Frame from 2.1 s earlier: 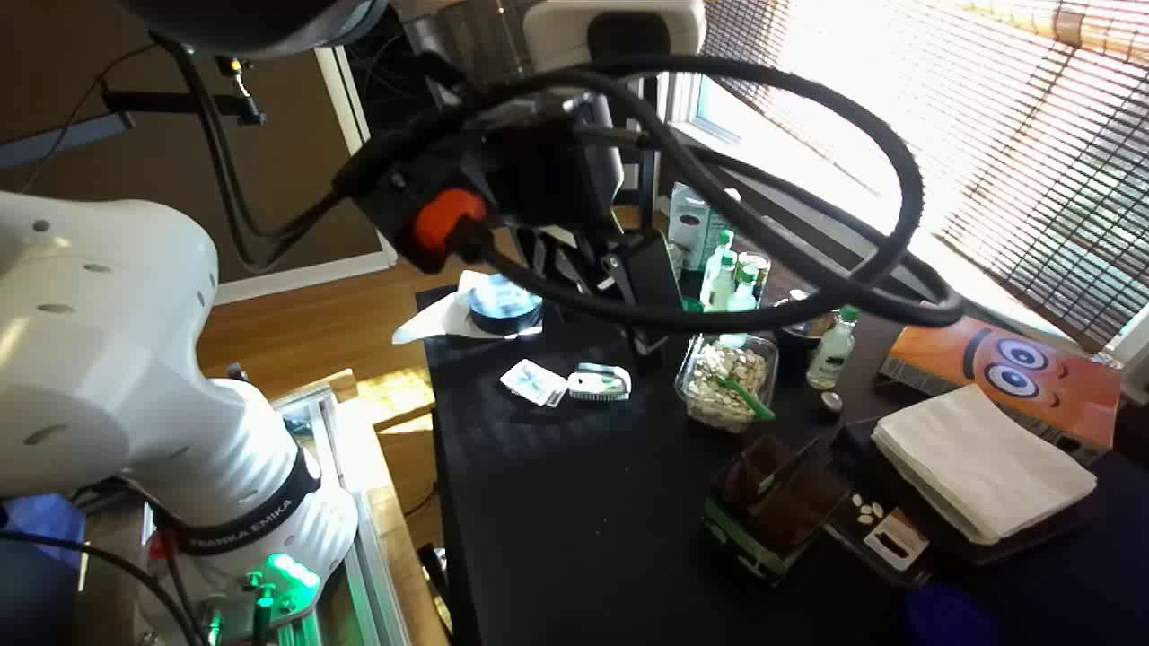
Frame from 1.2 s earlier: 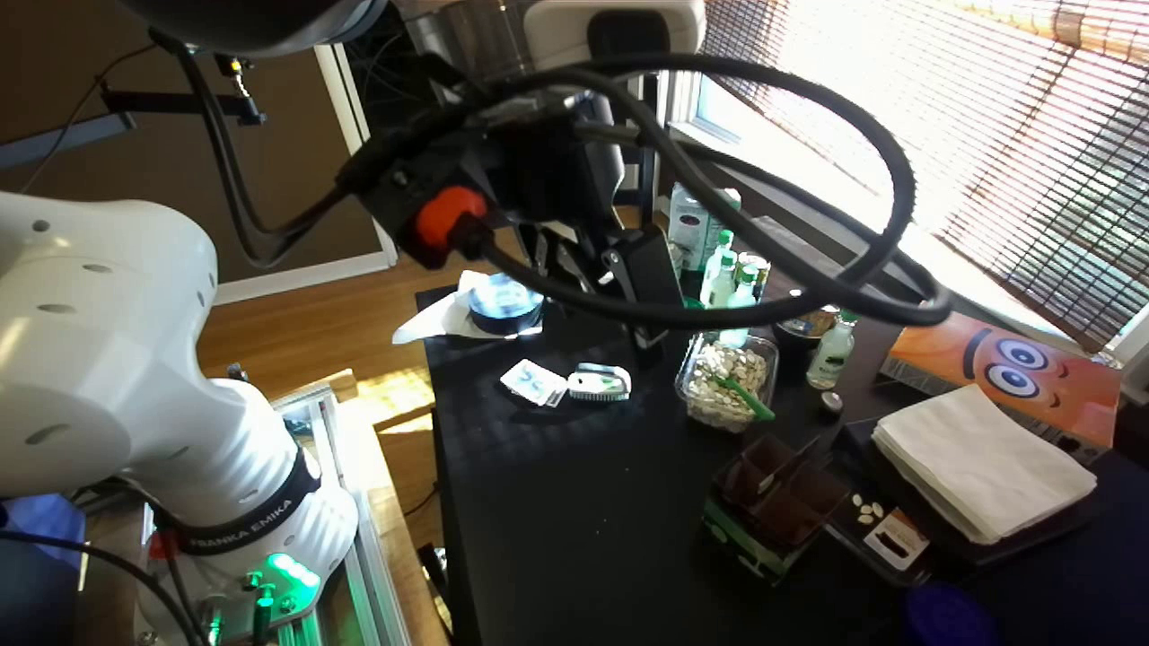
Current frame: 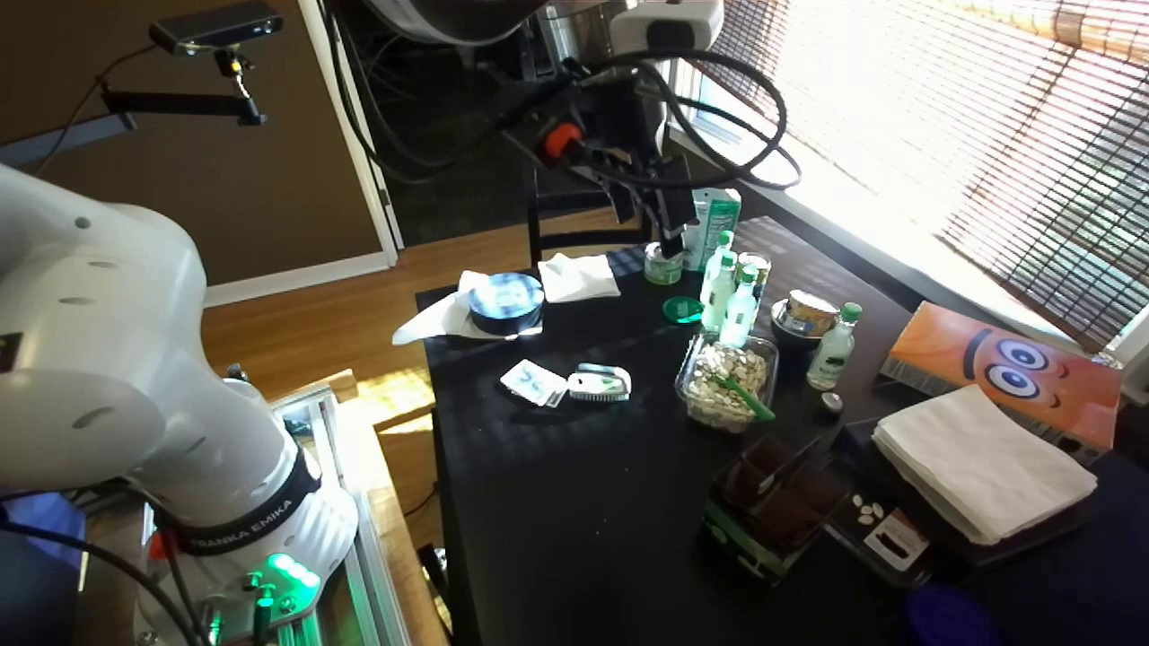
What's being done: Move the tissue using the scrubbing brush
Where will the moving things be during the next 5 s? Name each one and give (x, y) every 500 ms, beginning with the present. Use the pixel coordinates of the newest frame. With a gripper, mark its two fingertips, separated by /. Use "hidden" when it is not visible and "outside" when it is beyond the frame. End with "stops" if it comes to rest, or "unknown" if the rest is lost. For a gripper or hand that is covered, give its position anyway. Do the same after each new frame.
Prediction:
white and green scrubbing brush: (600, 382) (600, 382) (600, 382) (600, 382) (600, 382) (600, 382) (600, 383) (600, 385) (601, 364) (601, 308) (607, 267)
gripper: (674, 253)/(631, 221) (617, 300)/(607, 262) (608, 307)/(604, 269) (593, 341)/(605, 300) (587, 384)/(607, 349) (588, 373)/(600, 341) (603, 396)/(608, 366) (608, 389)/(609, 378) (612, 362)/(611, 353) (610, 308)/(606, 300) (628, 280)/(623, 273)

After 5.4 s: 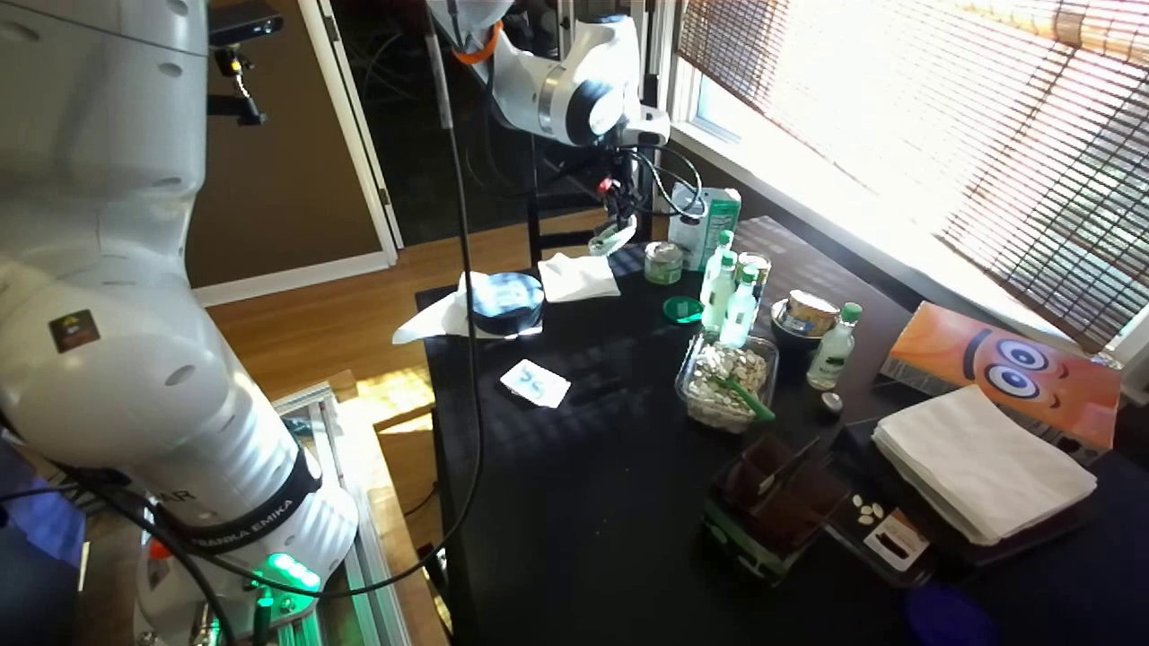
white and green scrubbing brush: (612, 235) (609, 232) (609, 221) (607, 221) (594, 240) (581, 247) (571, 260) (575, 277) (584, 268) (593, 253) (602, 241)
white folded tissue: (578, 276) (578, 276) (578, 276) (578, 276) (578, 276) (578, 276) (580, 283) (584, 300) (588, 310) (591, 319) (594, 327)
gripper: (621, 226)/(614, 221) (617, 225)/(609, 220) (619, 210)/(611, 205) (618, 209)/(611, 206) (600, 233)/(594, 229) (599, 236)/(593, 232) (572, 251)/(568, 246) (585, 267)/(581, 263) (600, 285)/(596, 282) (608, 231)/(603, 229) (611, 233)/(606, 230)

